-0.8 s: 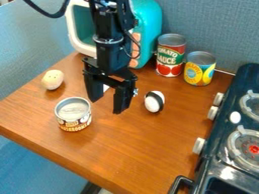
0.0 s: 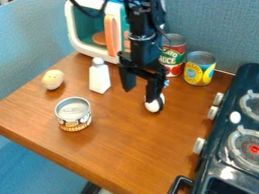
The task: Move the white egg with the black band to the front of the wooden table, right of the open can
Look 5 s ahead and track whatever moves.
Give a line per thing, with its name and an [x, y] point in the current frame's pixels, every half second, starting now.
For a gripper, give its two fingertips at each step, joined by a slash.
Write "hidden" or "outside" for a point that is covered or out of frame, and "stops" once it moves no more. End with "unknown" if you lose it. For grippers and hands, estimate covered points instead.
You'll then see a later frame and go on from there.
white egg with black band: [155, 102] [155, 102] [155, 102] [154, 101] [153, 102] [143, 102] [136, 115] [137, 134] [139, 140] stops
black robot gripper: [127, 91]/[150, 102] [136, 91]/[157, 102] [140, 95]/[160, 105] [142, 99]/[162, 109] [143, 103]/[161, 112] [134, 104]/[152, 112] [127, 118]/[146, 126] [128, 138]/[148, 145] [127, 144]/[148, 153] [121, 130]/[144, 141] [113, 105]/[137, 115]

